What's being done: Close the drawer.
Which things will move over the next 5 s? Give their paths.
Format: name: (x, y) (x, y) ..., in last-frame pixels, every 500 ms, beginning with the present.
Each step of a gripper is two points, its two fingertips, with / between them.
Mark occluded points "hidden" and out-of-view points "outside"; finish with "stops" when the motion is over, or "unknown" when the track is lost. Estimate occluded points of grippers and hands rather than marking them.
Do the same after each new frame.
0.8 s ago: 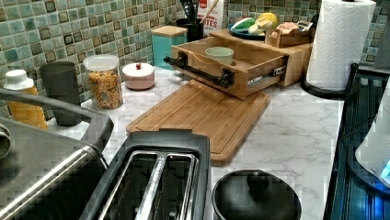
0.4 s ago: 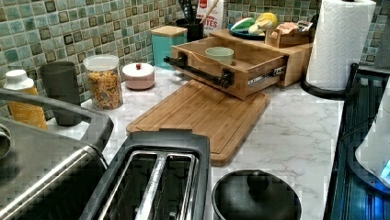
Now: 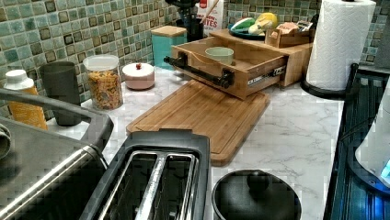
wooden drawer with black handle: (229, 64) (229, 64) (229, 64) (229, 64) (229, 64) (229, 64) (231, 64) (236, 62) (247, 58) (259, 54) (264, 52)
black robot gripper: (190, 32)/(193, 31) (177, 45)/(180, 44) (173, 69)/(176, 68) (172, 79)/(175, 78) (171, 82)/(175, 81) (173, 84)/(177, 84) (180, 84)/(183, 83) (192, 80)/(196, 80) (208, 74)/(211, 73) (221, 69)/(224, 68) (227, 67)/(231, 66)

